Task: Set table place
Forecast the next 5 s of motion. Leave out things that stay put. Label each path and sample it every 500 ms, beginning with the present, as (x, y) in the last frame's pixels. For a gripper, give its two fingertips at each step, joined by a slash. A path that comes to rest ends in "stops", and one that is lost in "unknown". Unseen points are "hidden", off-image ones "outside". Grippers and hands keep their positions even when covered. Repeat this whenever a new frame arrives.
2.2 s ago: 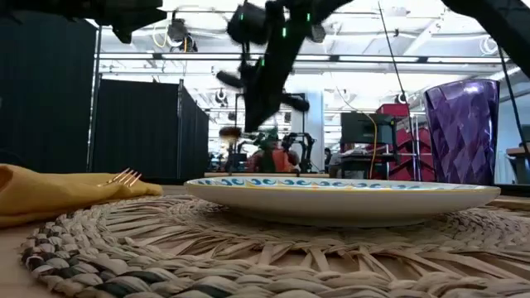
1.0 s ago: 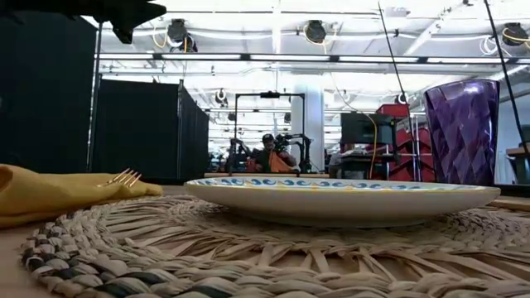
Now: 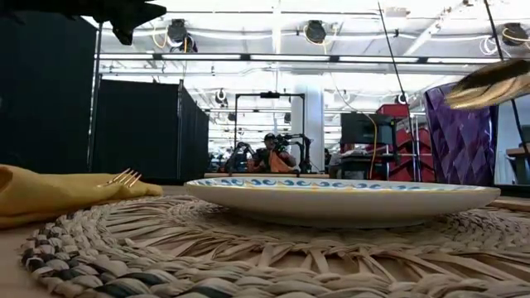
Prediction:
gold spoon: (502, 84) (506, 153) (505, 180) (495, 183) (495, 183) (510, 192) stops
right gripper: outside (528, 161)/(528, 163) (528, 182)/(528, 184) (528, 192)/(528, 194) stops

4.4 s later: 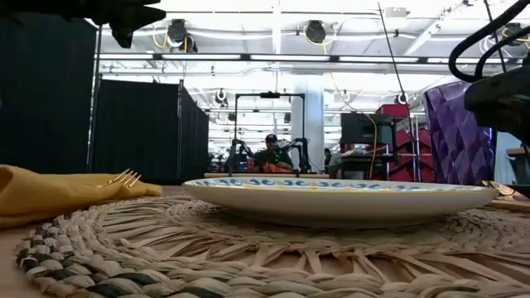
purple faceted cup: (463, 137) (463, 137) (463, 137) (463, 137) (463, 137) (463, 137) (465, 137) (483, 136) (454, 116) (403, 106) (378, 133)
white plate with patterned rim: (340, 201) (347, 202) stops
round woven placemat: (296, 247) (304, 247) (311, 248) (306, 248) stops
right gripper: (528, 195)/(528, 197) (528, 194)/(528, 195) (528, 192)/(528, 194) (528, 170)/(528, 171) (528, 66)/(528, 66) (458, 30)/(478, 37) (465, 75)/(487, 79) (483, 120)/(504, 125) (461, 115)/(473, 122) (413, 107)/(420, 110) (384, 133)/(390, 137)

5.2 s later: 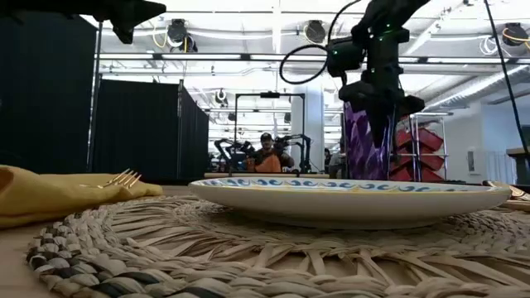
gold spoon: (513, 192) (513, 192) (513, 192) (513, 192) (513, 192) (513, 192) (513, 192) (513, 192) (512, 192) (512, 192) (497, 190)
purple faceted cup: (369, 144) (363, 144) (357, 144) stops
right gripper: (372, 144)/(378, 148) (359, 124)/(369, 128) (346, 103)/(360, 108) outside (430, 80)/(443, 102) (510, 132)/(513, 140) (528, 169)/(528, 172) (528, 183)/(528, 186) (528, 187)/(528, 189) (528, 190)/(528, 193) (528, 192)/(528, 195)

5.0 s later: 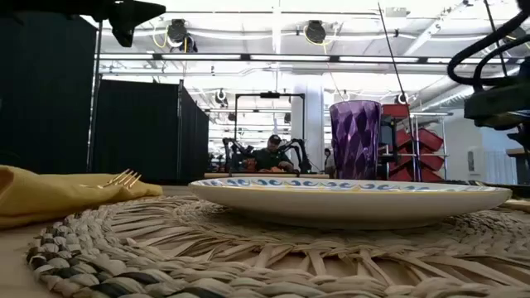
left gripper: (166, 9)/(157, 0) (166, 9)/(157, 0) (166, 9)/(157, 0) (166, 9)/(157, 0) (165, 5)/(157, 0) (164, 0)/(156, 0) outside outside (104, 0)/(99, 0) (106, 0)/(101, 0) (129, 12)/(125, 5)
right gripper: (528, 192)/(528, 195) (528, 192)/(528, 195) (528, 184)/(528, 187) (528, 172)/(528, 177) (494, 132)/(515, 140) outside outside outside (423, 3)/(438, 0) (403, 11)/(422, 0) (399, 20)/(413, 3)

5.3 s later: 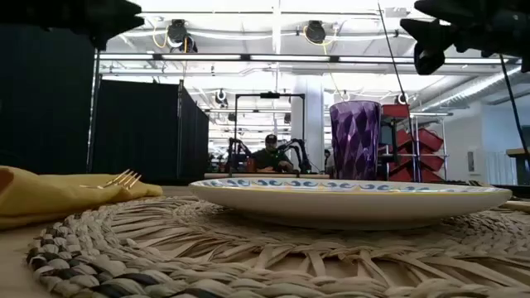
left gripper: (145, 21)/(142, 9) (141, 46)/(142, 34) (143, 60)/(144, 49) (146, 72)/(146, 67) (146, 80)/(146, 77) (143, 84)/(143, 81) (142, 87)/(141, 83) (145, 86)/(145, 82) (144, 83)/(143, 79) stops
right gripper: (400, 22)/(414, 5) (400, 30)/(416, 12) (402, 46)/(417, 30) (402, 73)/(417, 57) (411, 109)/(422, 95) (421, 131)/(427, 123) (417, 129)/(421, 124) (402, 113)/(405, 109) (394, 103)/(397, 99) stops

